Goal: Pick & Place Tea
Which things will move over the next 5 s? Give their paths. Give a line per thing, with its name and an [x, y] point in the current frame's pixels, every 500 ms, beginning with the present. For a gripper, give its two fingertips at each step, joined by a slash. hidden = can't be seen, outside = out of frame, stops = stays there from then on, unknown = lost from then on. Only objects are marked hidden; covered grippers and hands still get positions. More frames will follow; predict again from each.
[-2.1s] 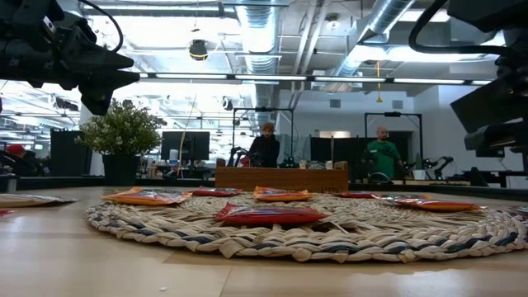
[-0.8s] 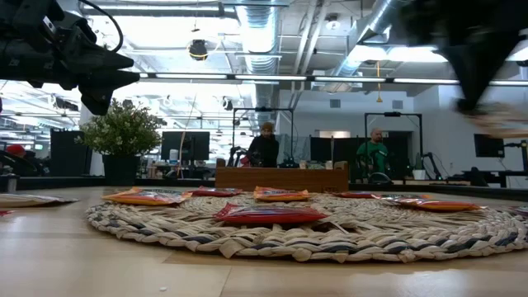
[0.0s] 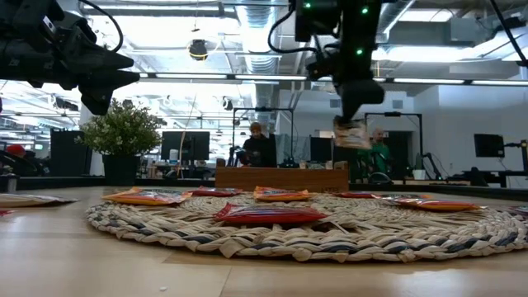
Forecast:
beige tea packet: [351, 134] [321, 144] [319, 151] [317, 158] [316, 160] [319, 159] [319, 159] [320, 160] [320, 164] [319, 169] [318, 173]
robot's right gripper: [345, 122]/[345, 122] [312, 135]/[312, 135] [312, 146]/[312, 146] [311, 148]/[311, 148] [311, 147]/[311, 147] [314, 147]/[314, 147] [315, 149]/[315, 149] [316, 151]/[316, 151] [316, 154]/[316, 152] [326, 141]/[325, 136] [376, 106]/[376, 104]

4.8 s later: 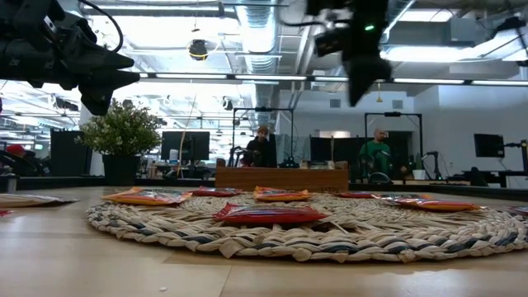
robot's left gripper: [138, 79]/[132, 67] [141, 76]/[137, 63] [149, 71]/[147, 59] [177, 98]/[180, 92] [161, 133]/[164, 131] [144, 155]/[149, 155] [142, 161]/[146, 162] [132, 188]/[134, 191] [130, 184]/[134, 185] [136, 181]/[138, 183] [135, 198]/[135, 201]
robot's right gripper: [354, 107]/[353, 104] [379, 97]/[380, 97] [360, 69]/[360, 69] [373, 49]/[373, 49] [383, 58]/[383, 59] [382, 61]/[382, 61] stops

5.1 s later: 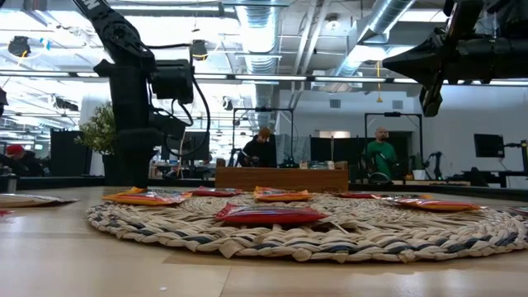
beige tea packet: hidden [139, 188] [152, 159] [201, 91] [247, 78] [276, 70] [276, 70] [276, 72] [275, 74] [275, 84] [292, 116]
robot's left gripper: [135, 196]/[136, 198] [137, 189]/[137, 189] [147, 157]/[147, 157] [207, 80]/[207, 80] [255, 74]/[255, 74] [273, 63]/[273, 63] [272, 64]/[272, 64] [270, 65]/[270, 65] [271, 65]/[271, 65] [269, 66]/[269, 66] [233, 85]/[233, 90]
robot's right gripper: [382, 63]/[382, 63] [382, 63]/[382, 63] [382, 63]/[382, 63] [379, 54]/[379, 54] [332, 35]/[333, 48] [290, 52]/[295, 71] [274, 54]/[278, 70] [277, 61]/[278, 65] [278, 65]/[278, 65] [283, 78]/[283, 78] [298, 105]/[298, 105]

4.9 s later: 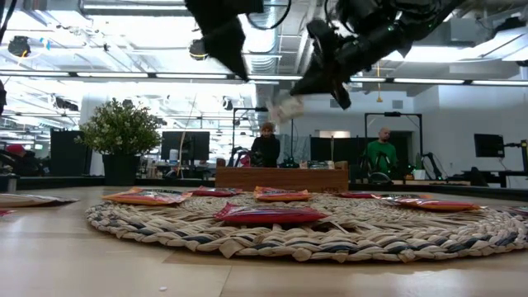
beige tea packet: [285, 110] [317, 144] [323, 150] [315, 161] [314, 162] [314, 163] [314, 164] stops
robot's left gripper: [245, 77]/[247, 81] [209, 123]/[211, 124] [190, 107]/[193, 104] [176, 64]/[179, 55] [169, 56]/[172, 46] [169, 57]/[171, 47] [169, 56]/[171, 47] [169, 56]/[171, 46] [167, 58]/[169, 48] [146, 93]/[148, 83] [99, 139]/[96, 134]
robot's right gripper: [291, 94]/[291, 94] [316, 125]/[316, 125] [320, 132]/[320, 132] [314, 145]/[314, 145] [313, 148]/[313, 148] [313, 148]/[313, 148] [310, 147]/[313, 147] [312, 148]/[317, 148] [326, 114]/[329, 114] [373, 80]/[375, 82] [377, 77]/[379, 82]

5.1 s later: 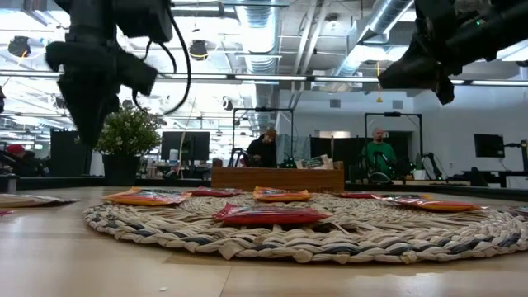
beige tea packet: [28, 200] [28, 200] [28, 200] [28, 200] [28, 200] [27, 200] [26, 198] [25, 199] [51, 181] [142, 135] [233, 89]
robot's left gripper: [90, 148]/[86, 144] [71, 166]/[62, 163] [35, 190]/[27, 191] [51, 193]/[45, 193] [59, 192]/[54, 193] [47, 208]/[40, 212] [44, 210]/[41, 211] [54, 193]/[54, 193] [77, 168]/[77, 168] [190, 80]/[190, 80] [247, 65]/[247, 65]
robot's right gripper: [378, 80]/[380, 85] [382, 72]/[384, 78] [384, 70]/[385, 76] [384, 70]/[385, 76] [384, 70]/[385, 76] [383, 69]/[384, 75] [383, 69]/[384, 75] [383, 69]/[384, 75] [381, 63]/[382, 69] [349, 43]/[349, 52] [294, 43]/[298, 60]

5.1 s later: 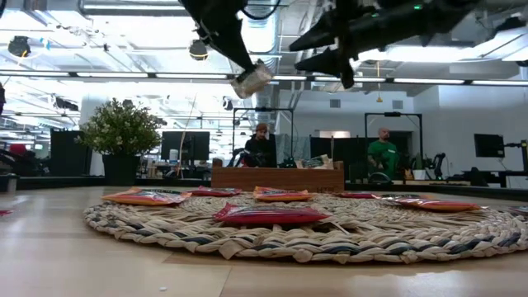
beige tea packet: [252, 80] [256, 81] [260, 82] [264, 84] [265, 87] [275, 102] [285, 117] [303, 137] [314, 128] [314, 152] [313, 158]
robot's left gripper: [251, 69]/[251, 69] [255, 75]/[255, 75] [259, 73]/[259, 73] [263, 69]/[263, 69] [263, 69]/[263, 69] [265, 68]/[265, 68] [247, 80]/[247, 80] [200, 123]/[200, 123] [185, 103]/[185, 103] [170, 79]/[170, 79] [168, 79]/[168, 79]
robot's right gripper: [289, 50]/[293, 66] [265, 58]/[269, 74] [263, 63]/[267, 77] [265, 67]/[268, 77] [267, 72]/[267, 73] [268, 76]/[268, 76] [280, 96]/[280, 96] [300, 119]/[300, 119] [317, 110]/[317, 110] [313, 134]/[313, 134] [316, 142]/[316, 142]

